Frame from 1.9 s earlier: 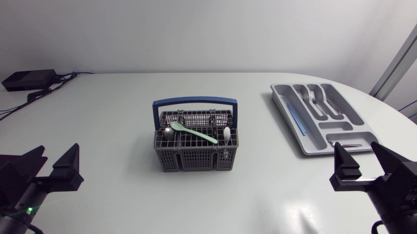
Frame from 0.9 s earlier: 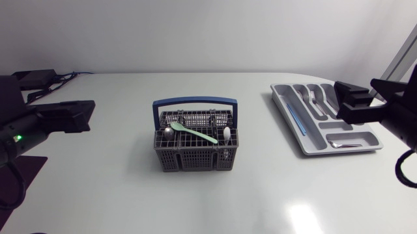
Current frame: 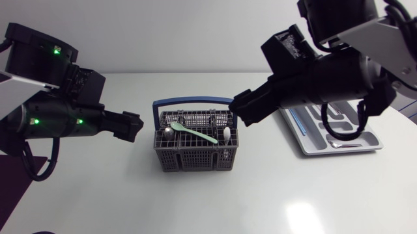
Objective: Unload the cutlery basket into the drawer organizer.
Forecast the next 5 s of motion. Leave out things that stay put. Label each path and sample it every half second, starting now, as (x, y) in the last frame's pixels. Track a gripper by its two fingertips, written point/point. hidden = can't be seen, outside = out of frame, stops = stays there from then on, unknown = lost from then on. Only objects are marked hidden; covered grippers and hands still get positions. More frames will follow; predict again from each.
green plastic spoon: (192, 132) (192, 132) (192, 132) (192, 132) (191, 132) (189, 133) (189, 132) (190, 127) (204, 124) (263, 129) (311, 142)
robot's left gripper: (114, 121)/(145, 130) (133, 127)/(158, 137) (141, 130)/(161, 147) (143, 128)/(160, 148) (143, 131)/(160, 153) (143, 132)/(160, 155) (143, 133)/(160, 157) (142, 132)/(158, 157) (142, 133)/(159, 158) (143, 137)/(161, 159) (143, 137)/(163, 156)
robot's right gripper: (226, 111)/(253, 96) (200, 129)/(224, 110) (195, 143)/(214, 123) (193, 149)/(207, 130) (194, 143)/(204, 129) (194, 143)/(200, 134) (196, 140)/(197, 138) (193, 135)/(194, 133) (211, 133)/(212, 131) (275, 142)/(276, 139) (321, 154)/(321, 152)

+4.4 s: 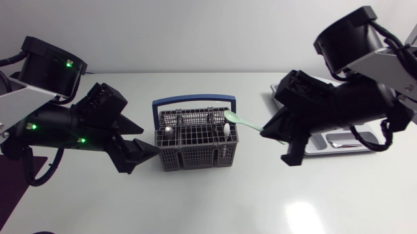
green plastic spoon: (253, 126) (304, 142) (336, 143) (339, 142) (343, 141) stops
robot's left gripper: (143, 136)/(160, 159) (143, 136)/(163, 156) (144, 137)/(165, 154) (143, 137)/(166, 152) (143, 137)/(166, 152) (143, 137)/(166, 152) (143, 136)/(166, 149) (144, 135)/(168, 144) (151, 132)/(172, 140) (156, 131)/(177, 138) (161, 136)/(182, 142)
robot's right gripper: (264, 137)/(265, 135) (313, 150)/(314, 148) (344, 149)/(344, 147) (360, 141)/(359, 139) (357, 139)/(356, 138) (353, 141)/(352, 124) (336, 132)/(342, 109) (295, 133)/(306, 110) (258, 140)/(273, 116) (240, 144)/(256, 121) (233, 152)/(249, 128)

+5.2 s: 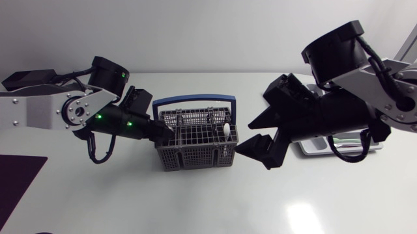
metal spoon: (171, 139) (170, 138) (167, 126) (165, 117) (172, 124) (181, 134) (185, 142) (187, 146) (211, 145) (251, 142) (284, 138)
robot's left gripper: (163, 137)/(183, 143) (173, 137)/(174, 137) (171, 125)/(172, 125) (167, 111)/(167, 111) (165, 108)/(165, 108) (183, 138)/(183, 138) (186, 146)/(187, 147) (187, 146)/(187, 147) (180, 126)/(180, 126) (172, 103)/(194, 104) (189, 102)/(216, 106)
robot's right gripper: (233, 153)/(249, 129) (232, 158)/(247, 133) (232, 160)/(248, 135) (231, 161)/(247, 132) (222, 166)/(237, 134) (201, 177)/(212, 144) (184, 170)/(191, 146) (183, 160)/(184, 156) (190, 167)/(190, 166) (252, 153)/(252, 153) (296, 145)/(296, 145)

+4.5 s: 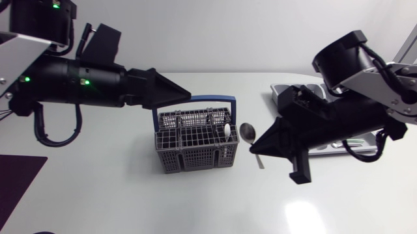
metal spoon: (251, 142) (284, 138) (317, 133) (343, 130) (343, 135) (342, 139) (341, 142) (341, 142) hidden hidden hidden
robot's left gripper: (172, 103)/(194, 104) (189, 102)/(216, 106) (195, 119)/(224, 128) (193, 120)/(221, 131) (194, 122)/(222, 136) (197, 125)/(226, 140) (209, 127)/(236, 141) (218, 129)/(240, 139) (222, 133)/(237, 140) (226, 134)/(234, 138) (229, 134)/(230, 135)
robot's right gripper: (252, 153)/(252, 153) (296, 145)/(296, 145) (330, 142)/(330, 142) (344, 133)/(344, 133) (349, 140)/(350, 135) (348, 136)/(352, 121) (320, 139)/(329, 118) (297, 152)/(309, 129) (287, 161)/(299, 138) (285, 163)/(297, 139) (279, 166)/(290, 141)

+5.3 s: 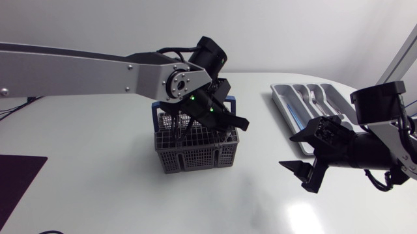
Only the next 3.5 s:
white plastic spoon: (227, 133) (229, 125) (237, 130) (245, 135) (247, 140) (246, 145) (245, 150) (244, 154)
robot's left gripper: (230, 134)/(231, 134) (234, 120)/(234, 120) (235, 111)/(235, 111) (248, 128)/(248, 128) (250, 138)/(250, 138) (248, 144)/(248, 144) (247, 150)/(247, 150) (247, 150)/(248, 150)
robot's right gripper: (278, 166)/(290, 141) (275, 169)/(286, 144) (272, 167)/(285, 141) (262, 157)/(270, 130) (247, 165)/(248, 150) (248, 158)/(249, 147) (244, 164)/(246, 147) (239, 161)/(240, 155)

